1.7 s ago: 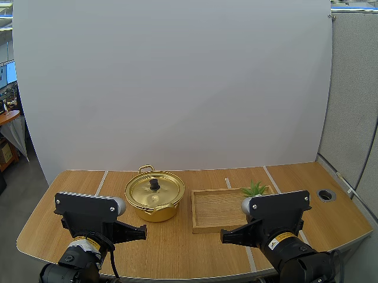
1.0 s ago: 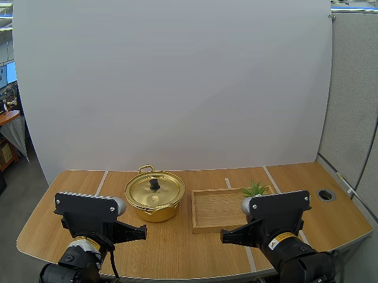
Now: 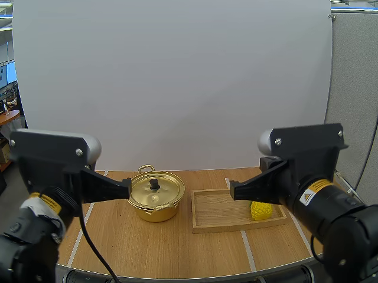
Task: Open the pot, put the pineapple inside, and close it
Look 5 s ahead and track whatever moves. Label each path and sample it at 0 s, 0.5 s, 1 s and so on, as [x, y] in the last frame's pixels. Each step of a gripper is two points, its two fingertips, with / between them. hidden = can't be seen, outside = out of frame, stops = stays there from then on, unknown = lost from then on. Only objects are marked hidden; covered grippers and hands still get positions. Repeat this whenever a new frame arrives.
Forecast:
gold pot lid with black knob: [155, 189] [155, 189] [155, 189] [155, 189] [155, 189] [155, 189] [155, 189] [155, 189] [155, 189] [155, 189] [154, 167]
left gripper: [40, 156]/[93, 163] [35, 154]/[91, 158] [43, 154]/[95, 157] [71, 156]/[108, 165] [91, 161]/[119, 175] [109, 167]/[132, 179] [129, 171]/[148, 180] [145, 177]/[161, 183] [147, 183]/[162, 189] [149, 185]/[161, 189] [151, 163]/[158, 165]
right gripper: [262, 159]/[312, 154] [263, 166]/[311, 162] [261, 176]/[305, 172] [253, 190]/[291, 185] [246, 200]/[280, 194] stops

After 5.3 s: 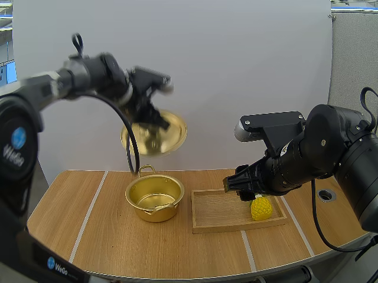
gold pot lid with black knob: [154, 133] [130, 30] hidden hidden hidden hidden hidden hidden hidden hidden hidden
left gripper: [150, 128]/[158, 131] [127, 22]/[136, 25] outside outside outside outside outside outside outside outside outside
right gripper: [244, 199]/[278, 193] [244, 199]/[278, 193] [247, 197]/[280, 191] [255, 192]/[285, 186] [253, 182]/[283, 176] [258, 180]/[287, 175] [256, 186]/[285, 179] [251, 193]/[278, 188] [251, 196]/[278, 190] [247, 203]/[273, 198] [246, 209]/[272, 203]

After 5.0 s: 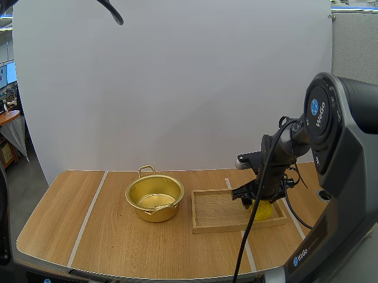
yellow toy pineapple: [259, 203] [258, 202] [248, 194] [200, 164] [156, 169] [153, 181] [157, 189] [160, 195] stops
right gripper: [246, 209]/[272, 203] [246, 213]/[270, 206] [238, 202]/[261, 197] [191, 176]/[215, 167] [147, 182]/[171, 172] [145, 192]/[168, 183] [149, 199]/[171, 189] [154, 202]/[176, 191] [165, 192]/[190, 180] [175, 182]/[204, 168] [188, 176]/[219, 160]

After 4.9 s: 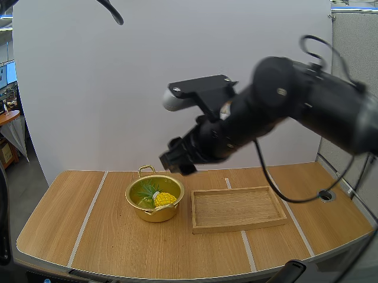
gold pot lid with black knob: hidden hidden hidden hidden hidden [119, 1] [138, 51] [145, 123] [152, 154] [155, 173] [155, 178]
left gripper: outside outside outside outside outside outside [133, 44]/[142, 48] [141, 119]/[149, 121] [149, 150]/[157, 153] [151, 169]/[159, 171] [151, 175]/[159, 177]
right gripper: [184, 173]/[215, 159] [205, 185]/[237, 165] [227, 197]/[260, 171] [238, 203]/[272, 174] [241, 202]/[275, 173] [245, 199]/[279, 172] stops

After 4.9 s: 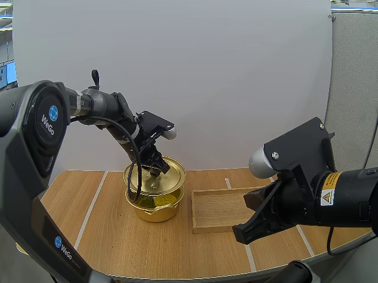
gold pot lid with black knob: [155, 176] [156, 188] stops
left gripper: [151, 172]/[159, 175] [152, 185]/[160, 187] [152, 185]/[160, 187] [152, 185]/[159, 188] [151, 186]/[159, 188] [150, 187]/[157, 189] [151, 187]/[159, 189] [149, 183]/[160, 187] [144, 170]/[162, 174] [128, 140]/[154, 133] [104, 110]/[146, 116]

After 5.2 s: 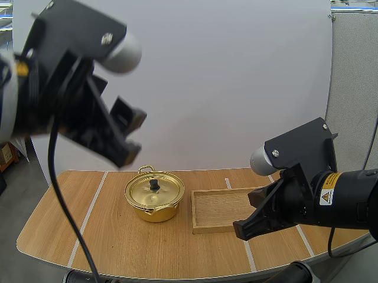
left gripper: [92, 99]/[144, 116] [59, 147]/[112, 166] [62, 147]/[115, 160] [54, 138]/[103, 139] [64, 168]/[105, 165] [70, 182]/[109, 181] [78, 195]/[115, 197] [80, 200]/[117, 203] stops
right gripper: [249, 198]/[284, 172] [256, 195]/[297, 176] [252, 183]/[295, 169] [242, 182]/[282, 167] [246, 189]/[285, 179] [249, 193]/[287, 185] [247, 204]/[285, 196] [247, 208]/[283, 201] stops

